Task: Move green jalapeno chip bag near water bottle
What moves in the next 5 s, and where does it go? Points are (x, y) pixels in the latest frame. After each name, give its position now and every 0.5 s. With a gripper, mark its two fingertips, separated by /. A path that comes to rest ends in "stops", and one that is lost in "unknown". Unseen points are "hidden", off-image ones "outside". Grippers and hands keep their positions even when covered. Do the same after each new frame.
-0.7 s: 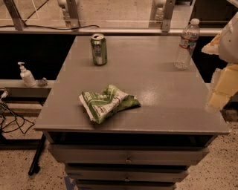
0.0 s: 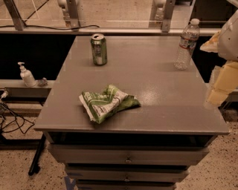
green jalapeno chip bag: (108, 103) (108, 103) (108, 103) (108, 103) (108, 103) (108, 103) (108, 103) (108, 103) (109, 100) (114, 94) (141, 85)
robot gripper: (201, 48)/(208, 106) (180, 56)/(179, 109) (159, 64)/(152, 112) (147, 64)/(138, 115) (142, 66)/(135, 120) (139, 70)/(134, 125) (128, 75)/(127, 131) (117, 83)/(114, 120) (115, 86)/(114, 105) (122, 84)/(123, 92) (152, 76)/(154, 83)

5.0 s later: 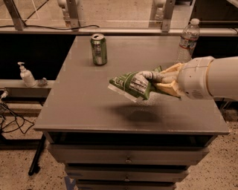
green jalapeno chip bag: (141, 85) (145, 85) (157, 81) (170, 77) (177, 76) (181, 74) (183, 72) (182, 71) (181, 70) (179, 72) (179, 73)
robot gripper: (152, 76)/(154, 83) (156, 77)/(158, 83) (167, 73)/(169, 79) (180, 68)/(181, 75) (187, 68)/(188, 74) (191, 67)/(191, 73) (192, 66)/(193, 72) (191, 65)/(192, 72) (190, 65)/(190, 71) (195, 59)/(184, 80) (203, 47)/(181, 89)

